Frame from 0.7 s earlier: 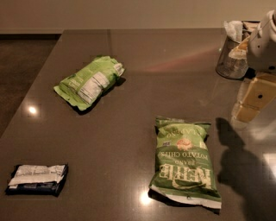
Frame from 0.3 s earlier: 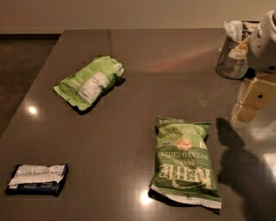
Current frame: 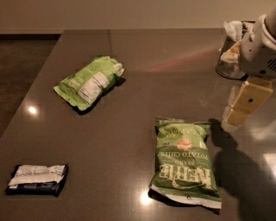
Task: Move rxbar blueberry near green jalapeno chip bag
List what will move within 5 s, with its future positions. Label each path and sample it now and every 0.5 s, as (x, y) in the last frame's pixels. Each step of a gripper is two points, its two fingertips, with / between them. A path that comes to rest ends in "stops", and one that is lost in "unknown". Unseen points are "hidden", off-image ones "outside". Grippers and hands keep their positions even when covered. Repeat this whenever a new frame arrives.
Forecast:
robot gripper with yellow fingers: (228, 128)/(222, 58) (206, 135)/(202, 66) (192, 141)/(189, 70) (181, 146)/(179, 73) (155, 160)/(154, 83) (123, 178)/(124, 96) (89, 196)/(95, 110) (66, 212)/(77, 126) (53, 216)/(66, 136) (48, 213)/(60, 144) (49, 194)/(55, 161)

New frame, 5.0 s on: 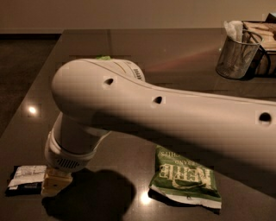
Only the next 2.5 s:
dark blue and white RXBAR: (37, 180) (37, 180) (55, 169) (81, 152) (110, 138) (133, 136)
robot gripper with yellow fingers: (49, 194)/(55, 161) (52, 185)/(55, 169) (69, 170)/(71, 161) (92, 154)/(94, 144) (119, 139)/(122, 130) (142, 137)/(145, 128)

